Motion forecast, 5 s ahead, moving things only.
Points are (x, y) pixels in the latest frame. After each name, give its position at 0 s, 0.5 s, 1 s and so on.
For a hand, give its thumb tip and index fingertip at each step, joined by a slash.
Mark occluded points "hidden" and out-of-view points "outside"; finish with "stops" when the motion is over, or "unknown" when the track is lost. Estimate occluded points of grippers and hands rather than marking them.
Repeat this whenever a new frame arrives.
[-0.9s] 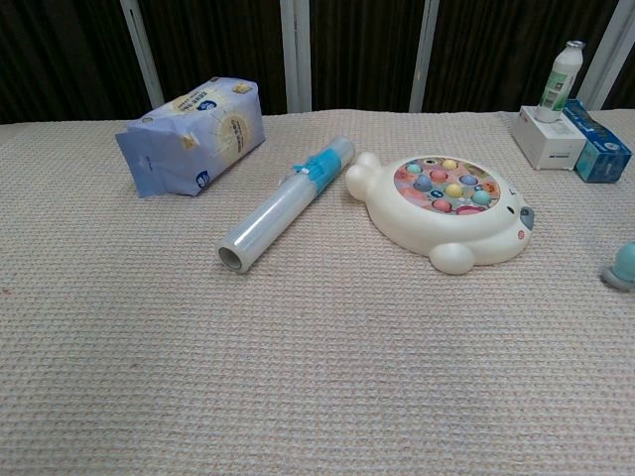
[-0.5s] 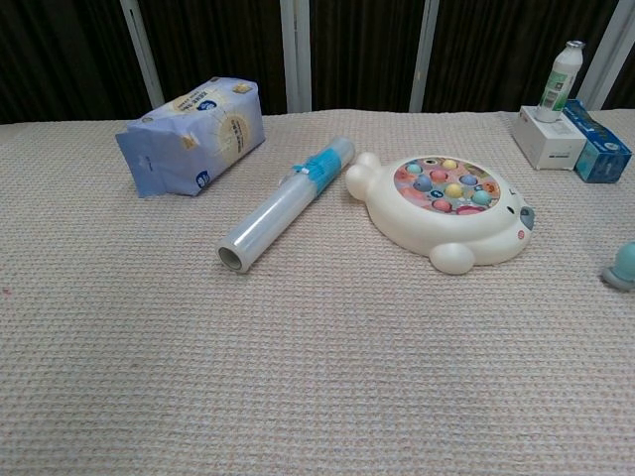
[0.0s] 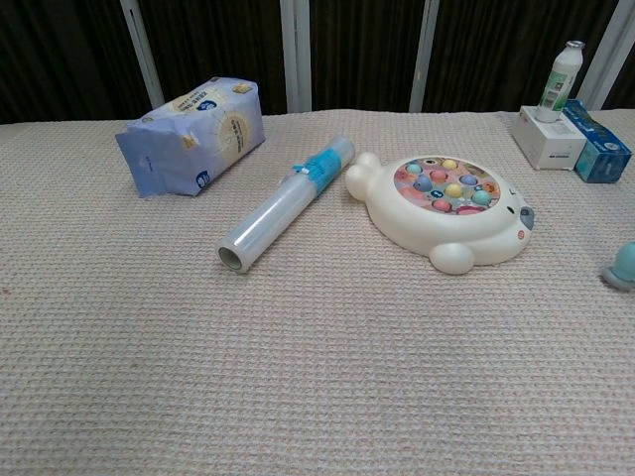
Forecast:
teal toy hammer: (625, 266) (625, 266) (625, 266) (625, 266) (625, 266) (624, 267) (623, 269) (622, 246) (601, 176) (538, 162) (524, 159)
right robot hand: outside outside outside outside outside outside outside outside (603, 184)/(598, 191) (533, 167)/(536, 177) (517, 164)/(523, 172)

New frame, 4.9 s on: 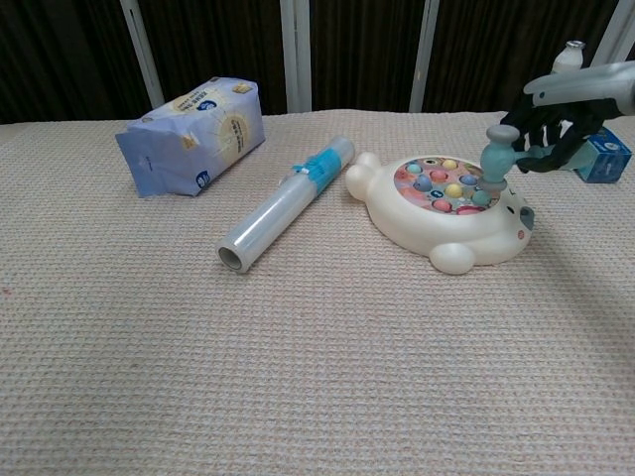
teal toy hammer: (525, 158) (521, 164) (517, 167) (519, 168) (532, 150) (585, 180) (605, 224) (612, 231) (615, 237) (618, 245) (618, 246)
right robot hand: (518, 163)/(524, 171) (513, 168)/(520, 175) (509, 172)/(517, 178) (511, 173)/(519, 179) (522, 158)/(529, 163) (587, 189)/(595, 196) (616, 233)/(623, 241) (626, 242)/(625, 248) (633, 250)/(628, 252) (633, 255)/(618, 241) (633, 254)/(607, 239)

